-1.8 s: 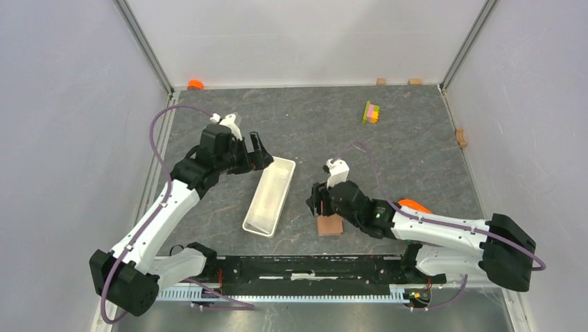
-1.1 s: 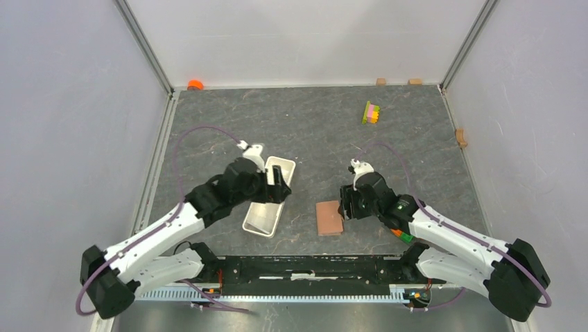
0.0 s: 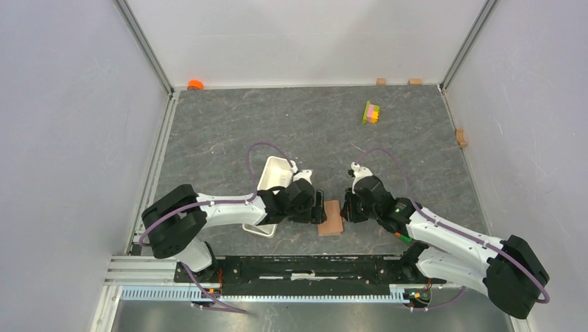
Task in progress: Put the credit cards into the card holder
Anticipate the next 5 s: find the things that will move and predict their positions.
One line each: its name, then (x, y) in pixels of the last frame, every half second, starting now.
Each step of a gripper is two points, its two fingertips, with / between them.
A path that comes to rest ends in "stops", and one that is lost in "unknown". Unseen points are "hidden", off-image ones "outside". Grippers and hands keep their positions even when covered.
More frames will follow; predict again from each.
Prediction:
robot's left gripper: (307, 216)/(325, 217) (312, 215)/(328, 217) stops
robot's right gripper: (342, 213)/(344, 212) (343, 213)/(343, 213) (345, 215)/(345, 215) (336, 215)/(336, 215) stops

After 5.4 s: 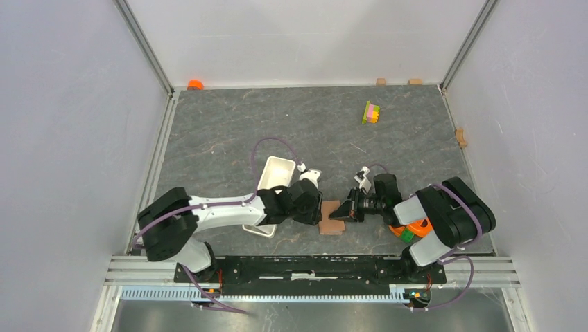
brown leather card holder: (332, 217) (341, 206) stops
robot's left gripper: (312, 214)/(321, 217) (313, 202)/(324, 205) (322, 209)/(332, 212) (326, 205)/(338, 207) (328, 202)/(339, 204) stops
robot's right gripper: (332, 219)/(332, 219) (341, 200)/(343, 200) (350, 199)/(357, 197) (347, 197)/(355, 193) (353, 195)/(353, 195) (349, 197)/(349, 197) (348, 198)/(348, 198) stops

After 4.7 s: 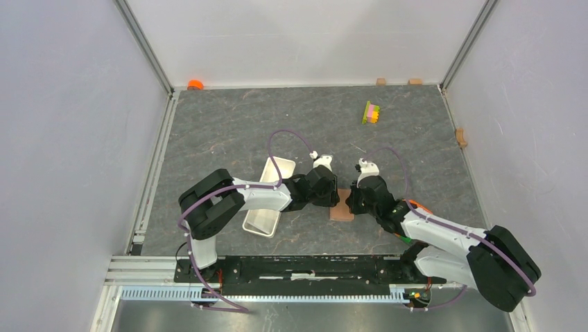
robot's left gripper: (330, 198)/(338, 200) (331, 198)/(339, 199) (331, 198)/(339, 199) (331, 198)/(339, 199) (331, 198)/(339, 199) (331, 198)/(339, 199) (331, 198)/(339, 199) (331, 198)/(339, 199) (320, 195)/(339, 198) (269, 148)/(292, 144) (200, 151)/(228, 147)
robot's right gripper: (347, 201)/(347, 201) (346, 201)/(346, 201) (346, 200)/(346, 200) (347, 199)/(347, 199) (345, 200)/(345, 200) (344, 202)/(344, 202) (344, 203)/(344, 203) (341, 206)/(341, 206) (341, 207)/(353, 207) (363, 181)/(389, 180) (401, 151)/(431, 154)

